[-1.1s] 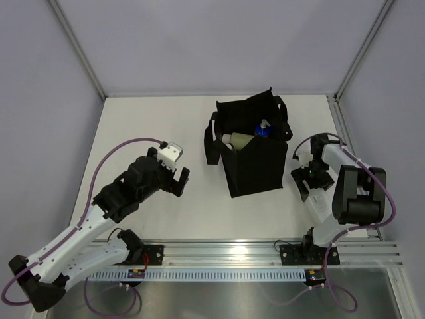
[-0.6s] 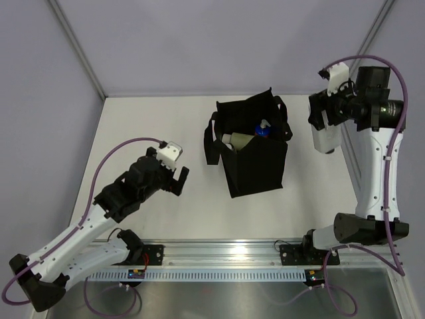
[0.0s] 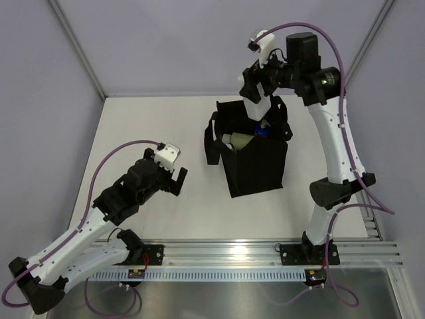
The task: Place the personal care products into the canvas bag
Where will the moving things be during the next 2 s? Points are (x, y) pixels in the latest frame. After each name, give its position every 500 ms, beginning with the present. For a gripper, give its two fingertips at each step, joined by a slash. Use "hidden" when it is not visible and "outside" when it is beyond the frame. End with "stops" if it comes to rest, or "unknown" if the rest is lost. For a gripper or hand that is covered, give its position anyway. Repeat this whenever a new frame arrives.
white bottle: (254, 99) (263, 119) (252, 132) (240, 137) (240, 137)
robot's right gripper: (241, 92)/(255, 76) (247, 120)/(258, 104) (237, 134)/(247, 117) (243, 124)/(257, 103) (304, 113)/(331, 108)

